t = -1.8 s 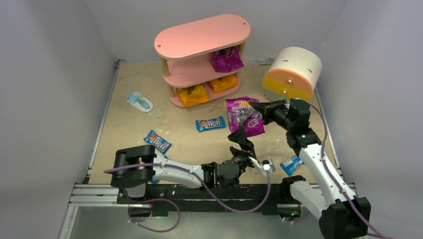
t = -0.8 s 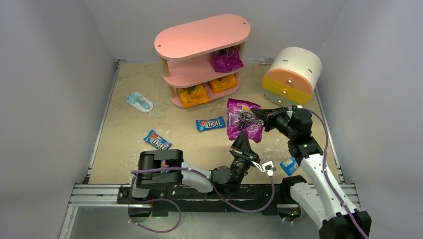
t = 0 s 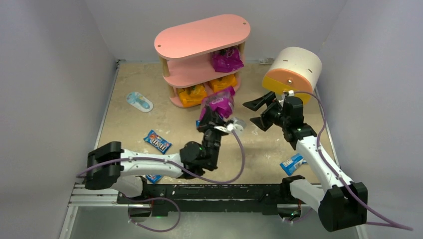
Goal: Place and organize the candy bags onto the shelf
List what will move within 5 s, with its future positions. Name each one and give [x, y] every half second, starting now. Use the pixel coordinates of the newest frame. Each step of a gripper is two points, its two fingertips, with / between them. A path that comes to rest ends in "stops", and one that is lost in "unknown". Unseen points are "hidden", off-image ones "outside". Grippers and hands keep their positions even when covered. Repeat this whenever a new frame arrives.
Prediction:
purple candy bag: [218, 106] [205, 87] [200, 77] [191, 70] [192, 67] stops
robot's left gripper: [211, 105]/[212, 105] [201, 86]/[202, 87] [199, 76]/[200, 77] [191, 69]/[192, 69] [192, 64]/[192, 64] [192, 64]/[195, 68] [188, 61]/[199, 71] [206, 77]/[217, 91] [189, 114]/[210, 119] [144, 142]/[158, 131] [153, 143]/[156, 140]
robot's right gripper: [244, 104]/[251, 118] [256, 107]/[266, 120] [256, 110]/[266, 122] [258, 109]/[268, 122] [260, 109]/[270, 122] [263, 110]/[273, 123] [263, 111]/[274, 123] [267, 110]/[277, 122] [269, 114]/[281, 125] [265, 119]/[278, 129] [260, 122]/[273, 132]

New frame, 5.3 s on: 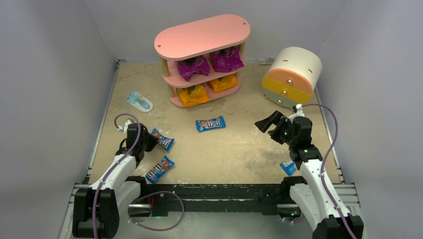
blue M&M's bag: [161, 140] [186, 134] [208, 126] [210, 121] [211, 118] [217, 114] [237, 59] [236, 32] [233, 27] [236, 27] [238, 28]
robot's left gripper: [158, 139]/[158, 138] [183, 133]/[183, 133] [206, 124]/[206, 123] [208, 119]/[209, 119] [209, 116]/[209, 115] [200, 117]/[210, 109] [168, 126]/[184, 117] [164, 135]/[180, 127] [164, 136]/[181, 127] [165, 136]/[182, 127] [167, 134]/[185, 127]
robot's right gripper: [256, 123]/[268, 131] [233, 135]/[244, 134] [215, 139]/[223, 137] [214, 126]/[220, 127] [214, 122]/[218, 125] [220, 118]/[220, 118] [241, 64]/[241, 64] [238, 36]/[239, 36] [233, 28]/[234, 29] [236, 26]/[244, 34] [245, 28]/[259, 40]

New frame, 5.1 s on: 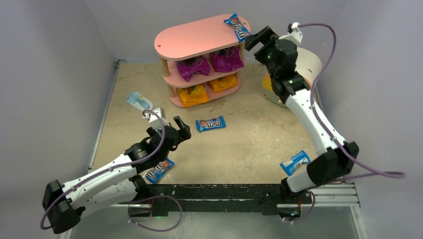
blue M&M's bag: [211, 123] [211, 123] [211, 123] [214, 123] [216, 117] [216, 111] [217, 106] [216, 104] [215, 108] stops
robot's left gripper: [170, 133]/[188, 126] [184, 122]/[196, 117] [196, 125]/[203, 122] [203, 122]/[204, 122] [210, 109]/[210, 109] [208, 101]/[208, 101] [207, 96]/[207, 96] [206, 92]/[206, 92] [205, 97]/[205, 97] [204, 101]/[205, 101] [197, 105]/[207, 99]
robot's right gripper: [248, 37]/[264, 48] [252, 104]/[267, 104] [251, 112]/[266, 111] [251, 112]/[267, 112] [246, 114]/[262, 108] [228, 115]/[239, 95] [230, 116]/[232, 99] [229, 122]/[229, 107] [224, 118]/[225, 107] [223, 118]/[223, 114] [221, 117]/[221, 117]

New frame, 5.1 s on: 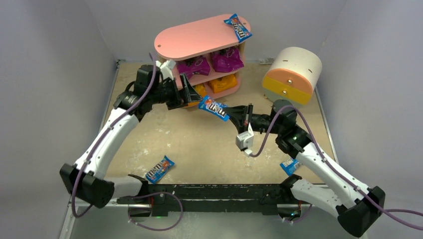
blue M&M's bag: [215, 108] [219, 61] [221, 35] stops
blue M&M's bag: [159, 170] [159, 170] [159, 170] [159, 170] [159, 170] [159, 170] [159, 170] [159, 170] [159, 170] [159, 170] [182, 149]
robot's left gripper: [188, 103]/[201, 98] [153, 112]/[172, 106] [154, 123]/[173, 117] [155, 124]/[174, 118] [155, 124]/[174, 118] [154, 124]/[173, 118] [156, 136]/[175, 130] [160, 159]/[175, 156] [162, 164]/[174, 161] [167, 162]/[170, 161] [179, 149]/[180, 149]
robot's right gripper: [223, 110]/[223, 110] [223, 62]/[224, 62] [227, 33]/[228, 33] [222, 34]/[223, 33] [224, 46]/[225, 29] [226, 56]/[226, 33] [240, 73]/[257, 55] [246, 110]/[262, 112] [249, 109]/[264, 113] [249, 110]/[264, 113] [246, 112]/[261, 114]

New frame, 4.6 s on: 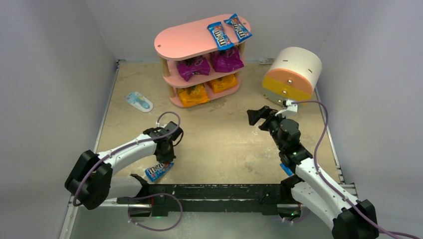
blue M&M's bag: [159, 170] [185, 145] [212, 120] [216, 129] [217, 143] [215, 155] [215, 160] [217, 160] [218, 160] [217, 160] [225, 138]
robot's left gripper: [168, 162]/[169, 162] [186, 141]/[187, 141] [216, 130]/[216, 131] [216, 137]/[216, 137] [208, 154]/[208, 154] [204, 166]/[203, 166] [205, 171]/[204, 171] [207, 170]/[206, 170] [208, 170]/[207, 171] [208, 170]/[207, 171] [227, 151]/[214, 160]
robot's right gripper: [249, 110]/[264, 113] [244, 113]/[259, 115] [238, 119]/[252, 115] [237, 113]/[254, 114] [230, 132]/[240, 128] [238, 146]/[246, 124] [233, 153]/[225, 132] [233, 169]/[224, 153] [228, 161]/[222, 149] [226, 156]/[223, 151] [232, 136]/[232, 135]

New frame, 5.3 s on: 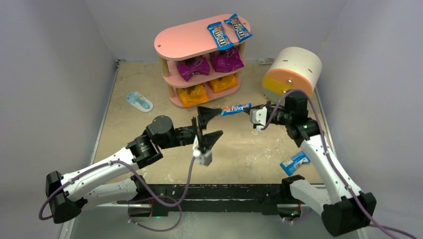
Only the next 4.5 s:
blue M&M's bag: [236, 109] [245, 70] [211, 35] [193, 27] [199, 36] stops
robot's left gripper: [222, 110]/[223, 131] [186, 101]/[207, 109] [157, 128]/[178, 125] [150, 134]/[170, 129] [149, 136]/[169, 131] [148, 132]/[169, 125] [132, 120]/[148, 107] [137, 118]/[149, 107] [140, 116]/[152, 105] [165, 125]/[179, 118]
robot's right gripper: [243, 109]/[243, 109] [257, 72]/[257, 72] [221, 28]/[222, 28] [200, 28]/[200, 28] [195, 43]/[201, 39] [183, 55]/[201, 37] [228, 97]/[250, 89] [253, 116]/[274, 118] [284, 132]/[299, 146] [285, 143]/[294, 160]

